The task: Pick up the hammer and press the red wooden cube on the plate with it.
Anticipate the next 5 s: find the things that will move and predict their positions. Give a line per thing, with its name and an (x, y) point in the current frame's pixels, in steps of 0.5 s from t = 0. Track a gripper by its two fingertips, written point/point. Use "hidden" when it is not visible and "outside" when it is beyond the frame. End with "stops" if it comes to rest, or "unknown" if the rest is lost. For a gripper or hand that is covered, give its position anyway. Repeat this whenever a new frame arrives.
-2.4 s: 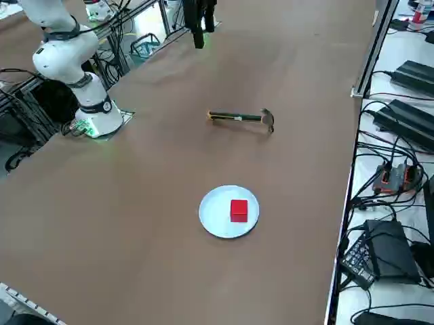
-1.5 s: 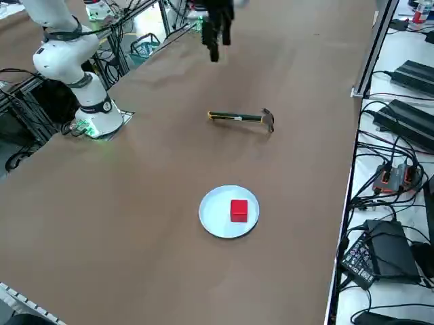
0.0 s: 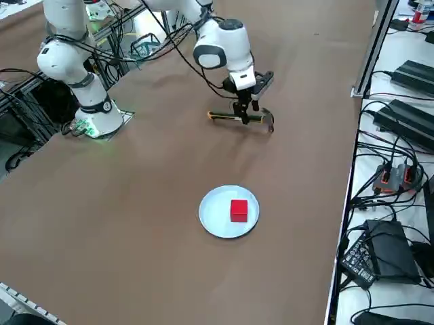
black and yellow claw hammer: (244, 118) (245, 118) (247, 118) (244, 122) (229, 139) (218, 154) (218, 165) (218, 176) stops
gripper: (252, 125)/(262, 112) (254, 127)/(263, 117) (258, 126)/(261, 121) (261, 128)/(263, 124) (249, 142)/(252, 138) (227, 171)/(231, 166) (221, 190)/(224, 185) (230, 189)/(233, 184) (227, 181)/(231, 176) (226, 194)/(229, 189) (227, 178)/(230, 173)

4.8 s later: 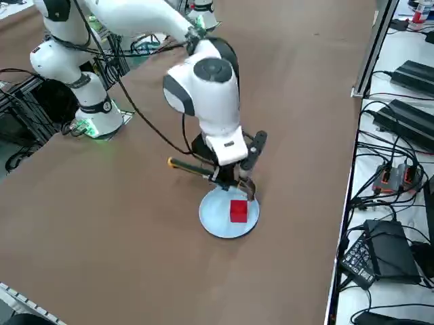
black and yellow claw hammer: (216, 175) (215, 176) (214, 177) (222, 156) (237, 114) (249, 103) (250, 103) (248, 108) (245, 113) stops
gripper: (229, 188)/(232, 183) (222, 178)/(225, 173) (224, 196)/(226, 191) (232, 167)/(234, 162) (256, 121)/(257, 117) (268, 106)/(269, 102) (263, 113)/(264, 109) (259, 120)/(261, 117) (259, 121)/(262, 115) (260, 116)/(267, 102) (259, 88)/(265, 73)

